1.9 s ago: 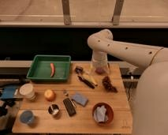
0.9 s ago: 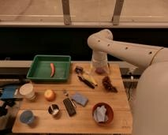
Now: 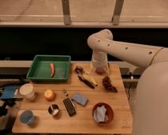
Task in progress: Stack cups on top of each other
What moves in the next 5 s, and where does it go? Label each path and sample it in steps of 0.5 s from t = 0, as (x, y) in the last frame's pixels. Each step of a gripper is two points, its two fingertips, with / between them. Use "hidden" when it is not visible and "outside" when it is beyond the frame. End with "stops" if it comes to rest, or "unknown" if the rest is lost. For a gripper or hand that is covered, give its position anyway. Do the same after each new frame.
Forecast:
robot's right gripper: (92, 75)/(109, 73) (90, 75)/(107, 73) (74, 76)/(90, 71) (61, 81)/(77, 74) (61, 83)/(76, 75) (54, 98)/(70, 89) (53, 104)/(69, 95) (52, 107)/(68, 98) (51, 110)/(67, 102) (52, 110)/(68, 102) (55, 109)/(70, 100)

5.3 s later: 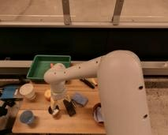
small metal cup: (54, 110) (54, 110) (54, 109) (52, 106) (46, 102) (31, 106) (24, 110) (22, 113) (24, 115) (27, 115) (29, 115)
robot's right gripper: (55, 109)/(70, 101) (57, 108)/(65, 103) (60, 105)/(61, 105) (59, 102)/(60, 101) (52, 97)/(53, 96) (37, 100)/(38, 99) (28, 104)/(29, 103) (27, 108)/(28, 106) (28, 110)/(32, 106) (24, 116)/(36, 102) (25, 116)/(37, 102)

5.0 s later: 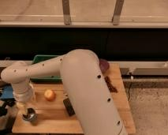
small metal cup: (29, 115) (29, 115) (29, 115) (29, 115) (30, 114) (31, 111) (35, 103) (39, 85) (34, 76) (29, 78) (25, 81)
blue plastic cup: (29, 117) (30, 117) (30, 117) (30, 117) (30, 116) (32, 113) (35, 105) (40, 87) (34, 78) (29, 80) (26, 83)
robot's right gripper: (25, 116)/(37, 102) (25, 115)/(38, 101) (28, 113)/(40, 100) (29, 114)/(42, 102) (33, 113)/(41, 106) (35, 110)/(39, 106) (39, 101)/(43, 98) (45, 83)/(49, 80) (40, 74)/(44, 71) (33, 77)/(37, 74) (26, 81)/(30, 77)

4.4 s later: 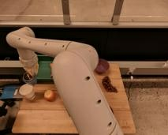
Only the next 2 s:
small metal cup: (29, 78) (26, 81) (22, 84) (24, 85) (26, 87)
blue plastic cup: (30, 79) (26, 82) (23, 85) (24, 86) (27, 89)
robot's right gripper: (35, 76)/(39, 73) (27, 80)/(31, 76) (26, 82)/(29, 79) (25, 85)/(34, 77) (24, 86)/(37, 74)

